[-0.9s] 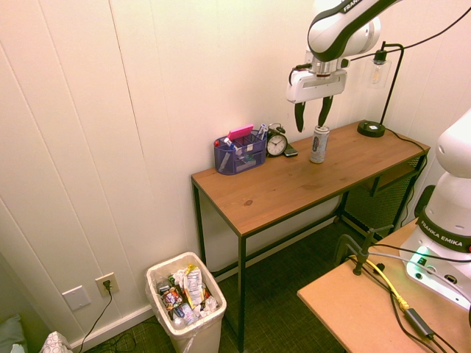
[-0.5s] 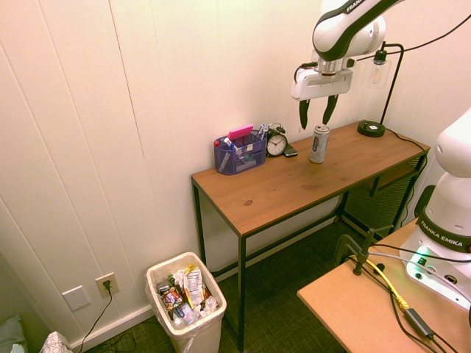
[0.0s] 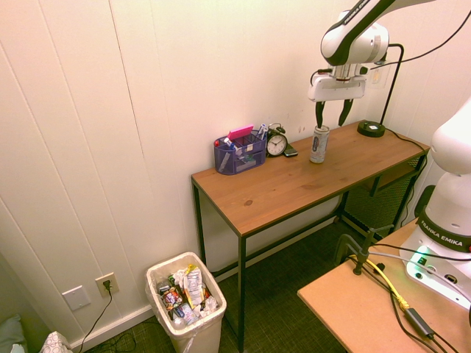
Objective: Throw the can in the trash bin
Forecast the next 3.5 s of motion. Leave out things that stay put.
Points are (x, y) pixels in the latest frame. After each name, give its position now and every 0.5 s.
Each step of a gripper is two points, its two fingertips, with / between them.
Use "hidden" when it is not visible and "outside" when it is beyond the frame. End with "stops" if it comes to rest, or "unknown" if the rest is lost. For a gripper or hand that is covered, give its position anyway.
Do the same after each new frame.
silver drink can: (319, 144) (319, 144) (319, 144) (319, 142) (297, 121) (260, 146) (223, 171) (189, 194)
robot gripper: (319, 129)/(340, 126) (310, 137)/(330, 135) (309, 138)/(327, 135) (315, 135)/(328, 133) (291, 113)/(306, 110) (254, 138)/(268, 134) (216, 163)/(231, 158) (180, 187)/(196, 181)

